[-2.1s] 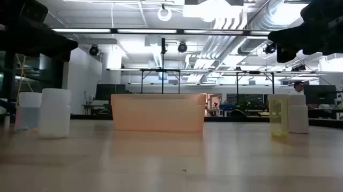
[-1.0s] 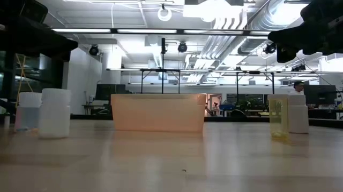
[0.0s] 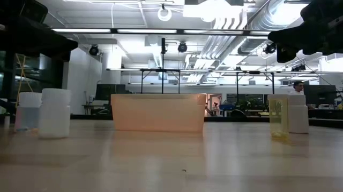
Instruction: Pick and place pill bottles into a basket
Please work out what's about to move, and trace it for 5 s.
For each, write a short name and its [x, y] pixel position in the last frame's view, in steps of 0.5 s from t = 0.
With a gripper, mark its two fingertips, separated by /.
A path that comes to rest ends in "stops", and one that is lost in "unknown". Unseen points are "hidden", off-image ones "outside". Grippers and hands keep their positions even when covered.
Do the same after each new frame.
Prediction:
robot's left gripper: [77, 45]/[63, 40] [77, 45]/[63, 40] [77, 45]/[63, 40] [77, 45]/[63, 40] [77, 45]/[63, 40] [79, 46]/[67, 41] [83, 48]/[73, 42] stops
robot's right gripper: [270, 36]/[269, 36] [270, 36]/[269, 36] [270, 36]/[269, 36] [268, 37]/[268, 37] [269, 36]/[269, 36] [267, 37]/[266, 37] [249, 22]/[244, 30] [237, 36]/[232, 41] [230, 52]/[229, 57] [273, 63]/[260, 72] [292, 86]/[277, 89]

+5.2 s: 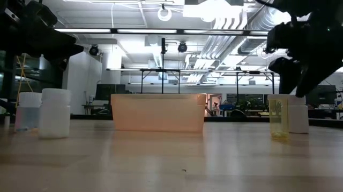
small white pill bottle: [297, 114] [297, 114] [255, 95] [202, 70] [189, 89] hidden hidden hidden hidden hidden hidden
robot's right gripper: [297, 97]/[281, 99] [295, 115]/[282, 114] [249, 82]/[242, 82] [191, 54]/[192, 55] [184, 90]/[184, 90] [190, 108]/[189, 108] [187, 106]/[187, 105] [186, 28]/[182, 36] [245, 25]/[228, 35] [284, 51]/[255, 58] [291, 98]/[260, 98]

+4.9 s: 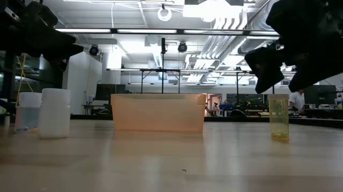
yellow transparent pill bottle: [279, 117] [279, 117] [271, 112] [223, 61] hidden hidden hidden hidden hidden hidden hidden
robot's right gripper: [289, 89]/[258, 91] [284, 113]/[257, 111] [273, 109]/[259, 108] [223, 58]/[215, 56] [186, 64]/[182, 64] [185, 104]/[182, 103] [185, 104]/[181, 104] [189, 61]/[184, 62] [266, 54]/[256, 62] outside outside

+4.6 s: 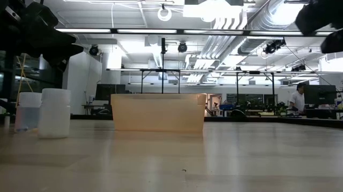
large white pill bottle: hidden hidden hidden hidden [263, 58] [194, 51] [180, 70] [191, 83] [186, 101] [185, 110] hidden
robot's right gripper: outside outside outside outside [248, 32]/[236, 43] [194, 48]/[189, 52] [176, 80]/[172, 81] [199, 82]/[189, 84] [191, 97]/[183, 99] [194, 109]/[185, 110] [181, 89]/[172, 93]

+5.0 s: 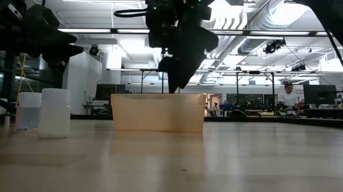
robot's left gripper: [82, 51]/[74, 39] [82, 51]/[74, 39] [82, 51]/[74, 39] [82, 50]/[74, 40] [83, 50]/[74, 40] [83, 42]/[73, 33] [90, 42]/[75, 29] [77, 71]/[54, 52] [52, 93]/[32, 77] [52, 95]/[37, 80] [40, 92]/[23, 81]
robot's right gripper: [181, 89]/[172, 93] [191, 40]/[181, 48] [253, 26]/[243, 37] [281, 3]/[265, 17] [266, 37]/[257, 46] [259, 44]/[254, 52] [257, 47]/[254, 53] [258, 46]/[254, 54] [258, 47]/[254, 54] [258, 50]/[254, 57] [258, 51]/[254, 57]

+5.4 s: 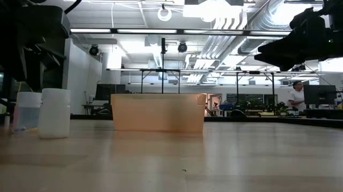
translucent bottle with white cap: [27, 111] [27, 111] [28, 111] [37, 106] [87, 77] [139, 53] hidden hidden hidden hidden hidden
robot's left gripper: [39, 90]/[22, 80] [50, 94]/[30, 85] [41, 114]/[16, 111] [40, 113]/[25, 111] [100, 65]/[94, 65] [148, 60]/[145, 59] [154, 93]/[151, 93] [153, 101]/[149, 103] [153, 91]/[149, 92] [106, 75]/[97, 62] [83, 71]/[88, 53]
robot's right gripper: [258, 50]/[254, 57] [258, 53]/[255, 59] [258, 55]/[255, 60] [258, 55]/[255, 61] [258, 58]/[255, 63] [259, 60]/[255, 65] [258, 64]/[256, 68] [258, 65]/[256, 69] [258, 65]/[256, 69] [258, 66]/[256, 70] [260, 68]/[257, 72]

